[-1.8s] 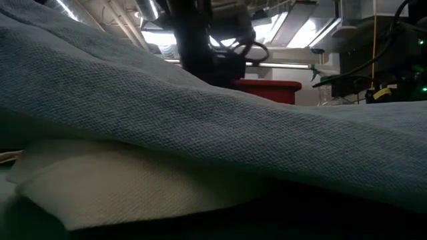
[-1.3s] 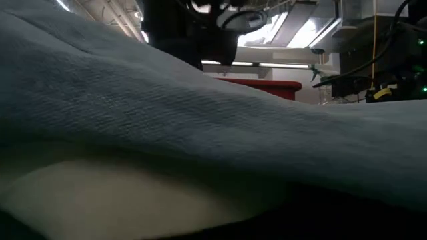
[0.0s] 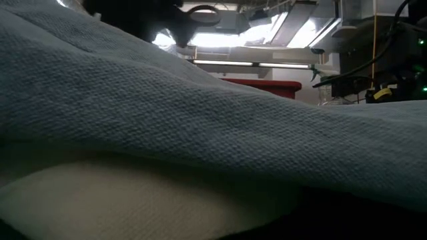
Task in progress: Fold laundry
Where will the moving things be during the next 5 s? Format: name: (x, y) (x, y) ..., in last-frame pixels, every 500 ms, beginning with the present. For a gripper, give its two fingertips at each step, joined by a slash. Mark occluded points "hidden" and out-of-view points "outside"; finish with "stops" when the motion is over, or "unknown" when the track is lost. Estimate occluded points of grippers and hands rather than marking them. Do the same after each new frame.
light blue jeans: (183, 132) (183, 132) (183, 134) (183, 134) (183, 134) (183, 140) (188, 144) (190, 147) (191, 147) (200, 145) (206, 145)
robot's left gripper: (116, 92)/(113, 93) (85, 105)/(81, 108) (74, 117)/(71, 120) (74, 98)/(74, 98) (95, 10)/(95, 10) outside outside stops
robot's right gripper: (397, 158)/(401, 158) (397, 158)/(401, 158) (397, 158)/(401, 158) (397, 158)/(401, 158) (396, 158)/(400, 158) (395, 156)/(399, 156) (383, 134)/(386, 134) (365, 78)/(361, 85) (413, 142)/(402, 144) (412, 171)/(405, 168) (408, 157)/(401, 154)

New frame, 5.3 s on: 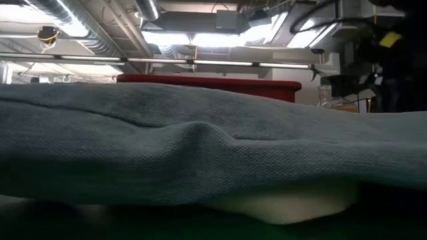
light blue jeans: (207, 147) (207, 149) (204, 145) (193, 127) (193, 126) (193, 125) (193, 125) (195, 129) (194, 128) (201, 127) (217, 140)
robot's right gripper: (392, 130)/(386, 129) (350, 63)/(344, 69) outside outside outside outside outside outside outside outside (384, 71)/(383, 72)

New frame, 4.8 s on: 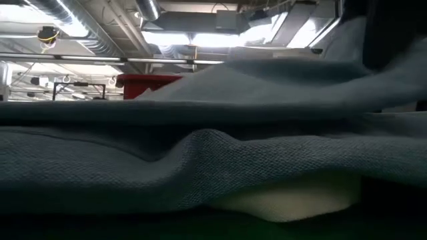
light blue jeans: (217, 139) (218, 142) (219, 144) (219, 145) (219, 145) (213, 151) (207, 157) stops
robot's left gripper: outside outside outside outside outside outside outside (13, 90)/(13, 90) (35, 94)/(35, 94) (42, 93)/(42, 93) (31, 118)/(31, 118)
robot's right gripper: (372, 53)/(371, 54) (385, 71)/(383, 73) (396, 69)/(393, 71) (416, 73)/(413, 76) (407, 64)/(403, 68) outside outside (315, 82)/(309, 95) (283, 113)/(284, 120) (291, 116)/(290, 126) (278, 130)/(279, 130)

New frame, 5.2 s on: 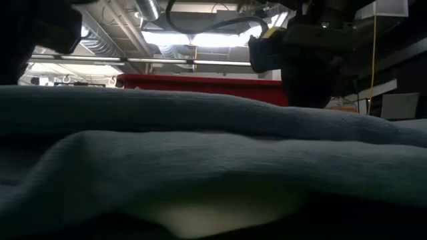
robot's left gripper: (8, 137)/(8, 137) (2, 126)/(2, 126) (110, 99)/(110, 99) (138, 120)/(144, 120) (132, 140)/(138, 141) (123, 148)/(129, 151) (122, 154)/(123, 155) (104, 114)/(104, 114) (130, 41)/(130, 41) outside outside
robot's right gripper: (288, 135)/(288, 136) (288, 135)/(288, 136) (303, 125)/(302, 130) (314, 70)/(307, 77) (335, 4)/(329, 15) (346, 29)/(347, 34) (339, 97)/(345, 101) (338, 123)/(344, 125) (361, 164)/(365, 159) (387, 168)/(389, 159) (396, 166)/(396, 157)

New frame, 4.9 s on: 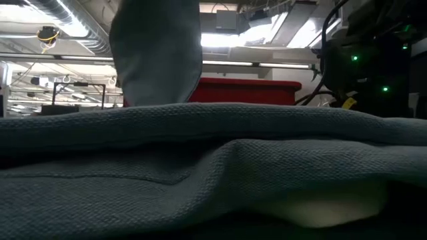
light blue jeans: (208, 151) (209, 157) (209, 162) (209, 166) stops
robot's right gripper: (397, 166)/(397, 157) (387, 152)/(386, 144) (386, 142)/(383, 135) (393, 142)/(389, 135) stops

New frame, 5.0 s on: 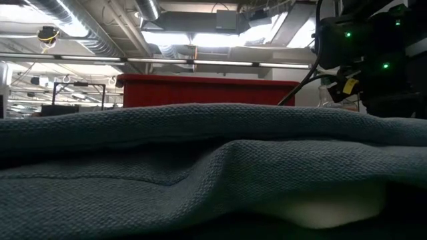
light blue jeans: (209, 166) (209, 166) (209, 166) (209, 165) (204, 163) (200, 160) (203, 159) (207, 159) (210, 161) (212, 162) (213, 163)
robot's left gripper: outside outside outside outside outside (86, 56)/(86, 56) (126, 46)/(126, 46) (156, 18)/(156, 18) (158, 7)/(158, 7) (117, 2)/(117, 2) (102, 2)/(102, 1)
robot's right gripper: (394, 142)/(390, 136) (394, 142)/(390, 136) (393, 143)/(389, 136) (393, 143)/(389, 136) (426, 141)/(419, 135) (374, 123)/(370, 120) (361, 160)/(360, 157) outside (411, 150)/(402, 145) (299, 94)/(296, 97) (241, 99)/(244, 104)

